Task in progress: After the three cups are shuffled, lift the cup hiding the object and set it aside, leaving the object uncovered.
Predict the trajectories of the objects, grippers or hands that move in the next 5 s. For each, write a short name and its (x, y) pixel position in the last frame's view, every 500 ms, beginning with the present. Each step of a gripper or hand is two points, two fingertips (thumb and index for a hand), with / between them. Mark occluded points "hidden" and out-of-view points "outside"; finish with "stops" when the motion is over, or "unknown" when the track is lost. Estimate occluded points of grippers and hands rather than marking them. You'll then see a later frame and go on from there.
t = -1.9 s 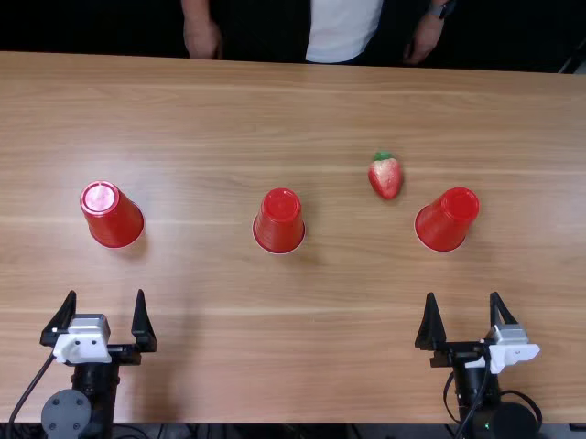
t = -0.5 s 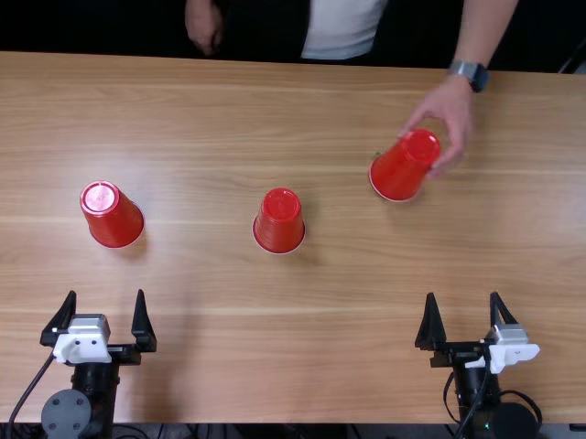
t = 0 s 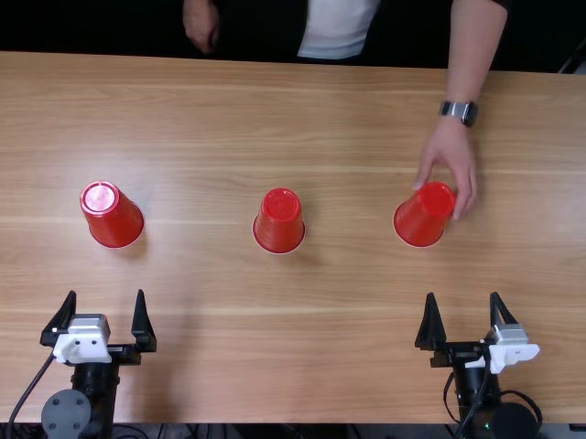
red plastic cup: (113, 215) (113, 215) (162, 260) (258, 238) (292, 220) stops
red plastic cup: (279, 221) (279, 221) (239, 193) (160, 205) (132, 216) (141, 227) (218, 250) (393, 252) (409, 218) stops
red plastic cup: (424, 215) (425, 219) (425, 220) (425, 220) (425, 220) (422, 216) (359, 194) (183, 172) (135, 209) stops
hand on the left: (215, 40)/(208, 52) (160, 83)/(146, 105) (167, 199)/(163, 219) (262, 206)/(258, 219) (239, 119)/(237, 132) (179, 139)/(175, 153) (222, 222)/(214, 238) (409, 218)/(406, 240) (333, 123)/(340, 144) (182, 17)/(200, 41) (190, 15)/(199, 31)
hand on the right: (417, 188)/(455, 218) (335, 162)/(351, 194) (243, 136)/(249, 171) (153, 141)/(148, 175) (247, 100)/(244, 124) (360, 115)/(371, 139) (352, 151)/(365, 180) (182, 129)/(176, 152) (218, 116)/(216, 132) (367, 40)/(376, 50) (379, 41)/(385, 50)

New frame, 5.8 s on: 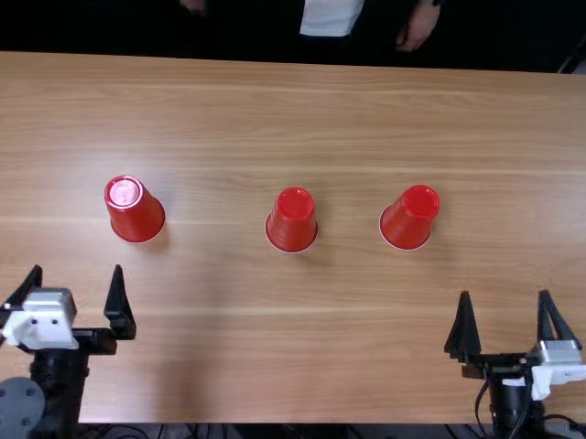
red plastic cup: (135, 209) (135, 209) (135, 209) (135, 209) (135, 209) (135, 209) (135, 210) (135, 211) (136, 212) (126, 199) (105, 195)
hand on the left: (203, 11)/(197, 15) (202, 11)/(195, 15) (201, 11)/(193, 15) (201, 9)/(192, 12) (201, 8)/(193, 11) (203, 10)/(194, 14) (205, 14)/(195, 18) (204, 20)/(194, 24) (203, 27)/(193, 30) (204, 32)/(194, 35) (205, 34)/(196, 37)
robot's left gripper: (46, 266)/(121, 266) (23, 265)/(104, 261) (21, 262)/(102, 259) (33, 261)/(110, 259) (50, 211)/(120, 209) (80, 200)/(143, 201) (93, 200)/(152, 202) (99, 194)/(155, 196) (111, 202)/(147, 203) (103, 186)/(138, 186) (30, 183)/(69, 175)
robot's right gripper: (466, 290)/(542, 289) (472, 271)/(553, 265) (458, 269)/(530, 262) (448, 273)/(516, 267) (447, 269)/(514, 263) (447, 269)/(513, 264) (445, 272)/(511, 267) (447, 273)/(513, 268) stops

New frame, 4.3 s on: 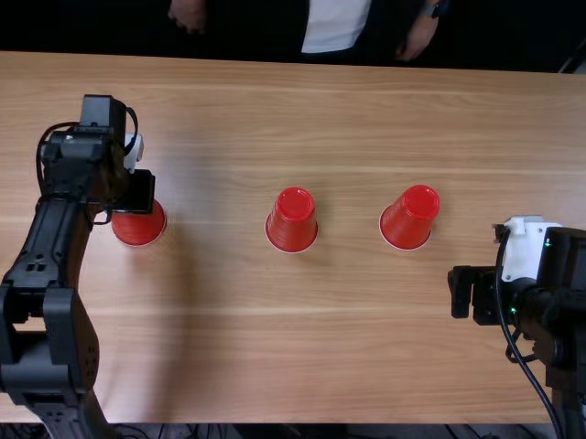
red plastic cup: (136, 213) (115, 182) (94, 216) (72, 254) (54, 287) (54, 287) (54, 287) hidden (54, 287) stops
hand on the left: (202, 30)/(192, 33) (205, 34)/(196, 36) (204, 34)/(195, 37) (203, 33)/(194, 37) (202, 33)/(193, 37) (199, 36)/(189, 40) (195, 39)/(185, 43) (183, 45)/(173, 47) (156, 67)/(143, 73) (147, 26)/(137, 37) (144, 7)/(132, 10)
hand on the right: (397, 53)/(402, 59) (400, 53)/(404, 60) (399, 51)/(403, 58) (398, 49)/(402, 56) (397, 47)/(401, 54) (394, 47)/(398, 54) (391, 47)/(395, 54) (384, 45)/(387, 51) (379, 34)/(382, 40) (371, 30)/(374, 35) (376, 12)/(381, 12)
robot's left gripper: (112, 201)/(145, 202) (87, 176)/(125, 174) (15, 220)/(53, 209) (11, 270)/(52, 253) (11, 283)/(63, 261) outside/(53, 249) (43, 249)/(115, 241) (49, 272)/(123, 268) (63, 341)/(131, 337) (68, 362)/(132, 354) (58, 302)/(124, 296)
robot's right gripper: (450, 273)/(517, 270) (449, 274)/(515, 271) (449, 275)/(515, 271) (451, 284)/(518, 280) (452, 292)/(520, 288) (454, 294)/(522, 290) (454, 292)/(523, 288) (450, 324)/(519, 321) (445, 364)/(513, 363) (447, 354)/(517, 353) (458, 296)/(532, 296)

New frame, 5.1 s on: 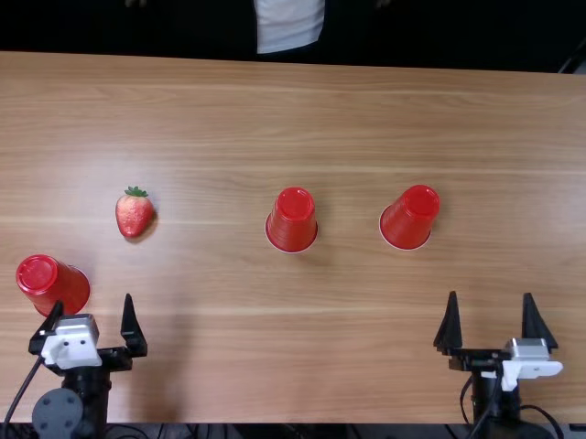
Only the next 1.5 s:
robot's left gripper: (64, 299)/(129, 294) (78, 293)/(141, 294) stops
robot's right gripper: (454, 291)/(526, 291) (439, 291)/(505, 291) stops

